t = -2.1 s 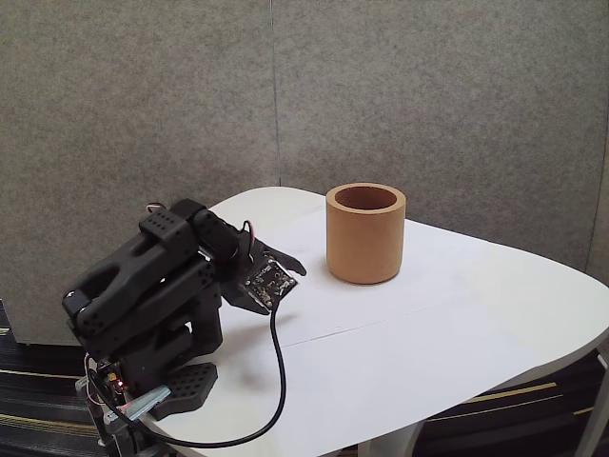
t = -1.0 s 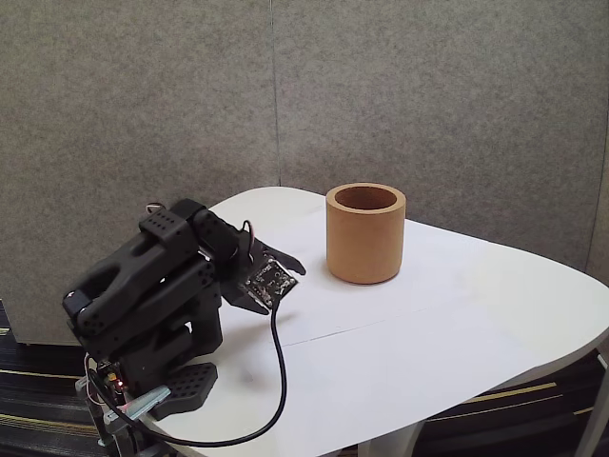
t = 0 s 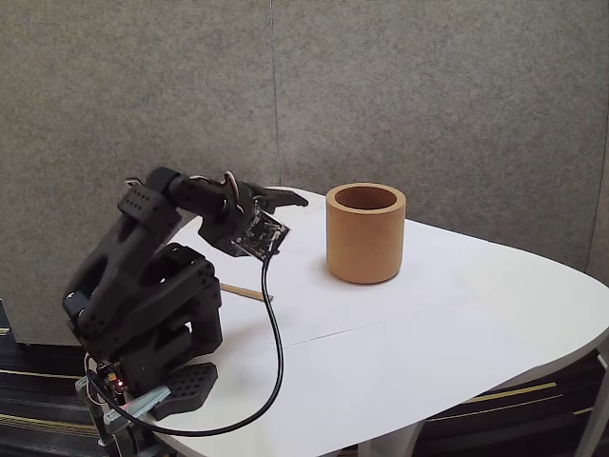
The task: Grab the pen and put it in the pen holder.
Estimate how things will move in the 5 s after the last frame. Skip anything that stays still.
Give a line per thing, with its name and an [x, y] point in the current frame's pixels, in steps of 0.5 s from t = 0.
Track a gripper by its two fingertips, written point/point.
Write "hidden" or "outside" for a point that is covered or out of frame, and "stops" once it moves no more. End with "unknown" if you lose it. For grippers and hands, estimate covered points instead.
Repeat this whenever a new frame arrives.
light brown pen: [234, 289] [234, 289] [234, 289] [234, 289] [234, 289] [234, 289] [234, 289] [234, 289] [234, 289] [229, 292] [229, 277]
gripper: [279, 256]/[313, 258] [281, 209]/[317, 209] [248, 240]/[285, 239] [213, 270]/[250, 270] [215, 279]/[251, 279] [218, 272]/[254, 274] [217, 288]/[252, 292] [226, 287]/[260, 291] [220, 304]/[255, 309] [219, 304]/[229, 306] [220, 303]/[220, 303]

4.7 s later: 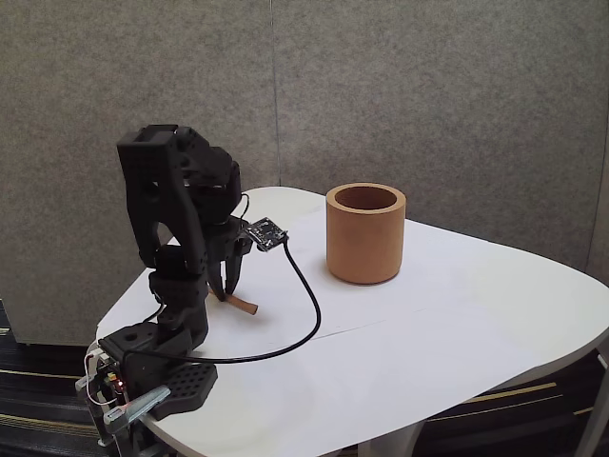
light brown pen: [224, 295] [233, 265] [253, 222] [300, 171] [363, 123] [389, 56] [382, 65] [372, 138] [374, 177] [368, 195] [368, 195]
gripper: [220, 303]/[220, 303] [222, 297]/[222, 297] [254, 229]/[254, 229] [298, 182]/[298, 182] [365, 135]/[365, 135] [394, 56]/[394, 56] [388, 66]/[388, 66] [373, 126]/[373, 126] [373, 174]/[373, 174] [367, 194]/[367, 194] [367, 194]/[367, 194]

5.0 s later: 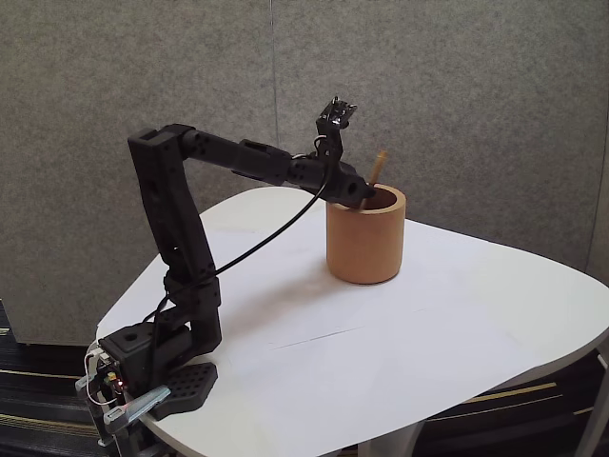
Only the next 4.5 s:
light brown pen: [368, 195] [374, 206] [378, 212] stops
gripper: [367, 194]/[367, 194] [368, 195]/[375, 181] [368, 195]/[376, 178] [381, 132]/[386, 115] [326, 110]/[335, 94] [289, 178]/[306, 168] [261, 271]/[280, 269] [243, 309]/[263, 309] [239, 322]/[259, 322] [239, 322]/[259, 322]

